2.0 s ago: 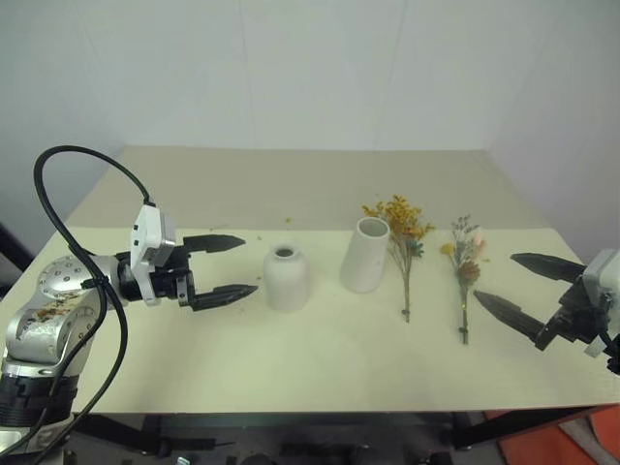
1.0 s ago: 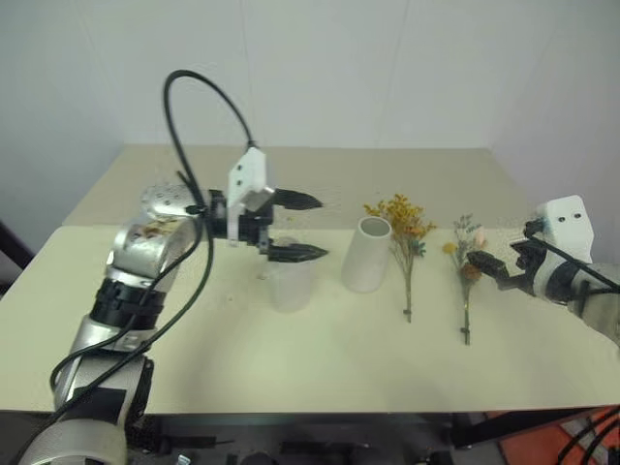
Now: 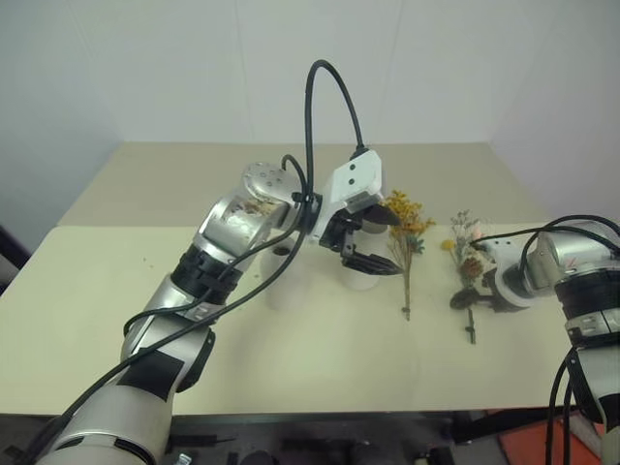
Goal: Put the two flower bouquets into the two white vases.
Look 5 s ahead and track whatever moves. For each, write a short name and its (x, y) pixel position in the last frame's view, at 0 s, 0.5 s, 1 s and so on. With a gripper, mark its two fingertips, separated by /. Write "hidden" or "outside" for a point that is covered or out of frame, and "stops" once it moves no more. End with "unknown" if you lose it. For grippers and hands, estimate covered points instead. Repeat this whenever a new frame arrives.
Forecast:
mixed bouquet with pine cone: (467, 265) (474, 250) (510, 180) (443, 70) (399, 100) (397, 144) (395, 180) (394, 179) (391, 177) stops
yellow flower bouquet: (404, 242) (404, 242) (404, 242) (404, 242) (404, 242) (404, 242) (404, 242) (404, 242) (402, 241) (396, 243) (434, 207)
left gripper: (400, 223)/(403, 271) (391, 220)/(393, 268) (362, 206)/(366, 253) (334, 210)/(348, 244) (331, 211)/(348, 243) (336, 210)/(350, 244) (341, 207)/(355, 243) (366, 213)/(363, 261) (368, 224)/(361, 275) (367, 228)/(360, 279) (352, 215)/(350, 264)
right gripper: (450, 304)/(478, 291) (470, 289)/(477, 283) (492, 226)/(498, 221) (412, 144)/(418, 142) (375, 184)/(381, 181) (382, 201)/(405, 192) (415, 199)/(454, 187) (409, 243)/(445, 232) (395, 265)/(422, 252) (395, 266)/(409, 259) (427, 245)/(434, 239)

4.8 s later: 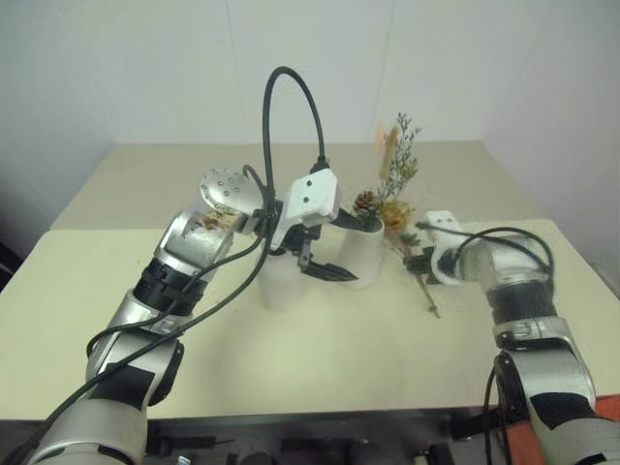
yellow flower bouquet: (399, 242) (485, 155) (513, 73) (433, 76) (352, 80) (280, 79) (253, 93) (245, 120) (277, 146) (270, 163) (262, 180)
left gripper: (365, 228)/(358, 278) (332, 196)/(337, 243) (287, 211)/(296, 254) (275, 215)/(287, 256) (263, 219)/(277, 259) (252, 222)/(267, 261) (248, 230)/(264, 267) (245, 234)/(262, 270) (247, 231)/(264, 267) (252, 228)/(269, 265) (258, 224)/(274, 260)
right gripper: (404, 263)/(411, 258) (461, 218)/(468, 212) (459, 140)/(465, 138) (397, 149)/(402, 146) (334, 157)/(340, 154) (277, 164)/(283, 161) (261, 179)/(267, 177) (249, 199)/(265, 191) (253, 219)/(287, 200) (254, 244)/(284, 216) (270, 264)/(294, 230)

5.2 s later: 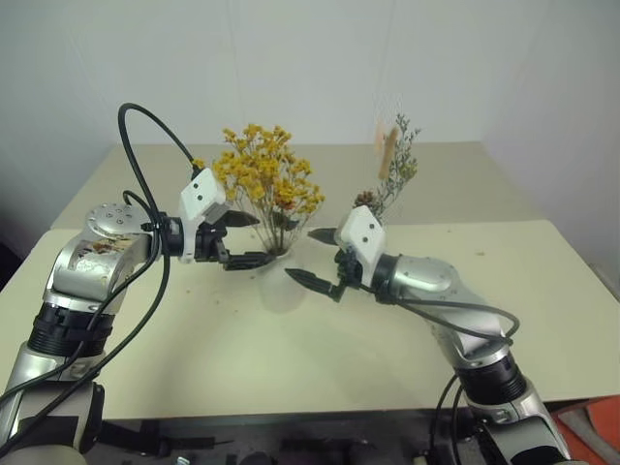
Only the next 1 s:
left gripper: (261, 222)/(276, 257) (237, 236)/(252, 275) (228, 244)/(242, 285)
right gripper: (284, 269)/(307, 233) (377, 278)/(398, 247) (431, 284)/(452, 256)

